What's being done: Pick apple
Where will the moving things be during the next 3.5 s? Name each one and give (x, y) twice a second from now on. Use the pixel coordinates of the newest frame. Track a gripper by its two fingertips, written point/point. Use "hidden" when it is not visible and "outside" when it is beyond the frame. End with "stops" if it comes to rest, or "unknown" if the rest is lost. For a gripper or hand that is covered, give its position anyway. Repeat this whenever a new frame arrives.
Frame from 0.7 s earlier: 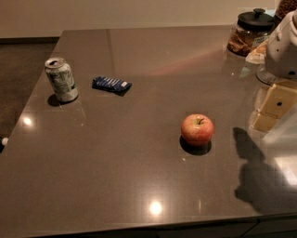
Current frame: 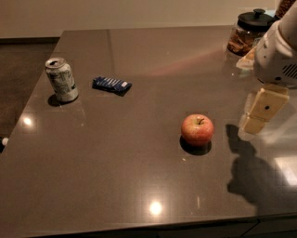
red apple: (197, 130) (197, 130) (197, 130) (197, 130) (197, 130) (199, 126) (205, 110) (210, 97)
robot gripper: (244, 138)/(238, 66) (227, 145)/(220, 77) (211, 153)/(202, 89) (199, 158)/(190, 100) (196, 158)/(189, 108) (196, 145)/(191, 113) (201, 129)/(198, 97) (206, 116)/(203, 83)

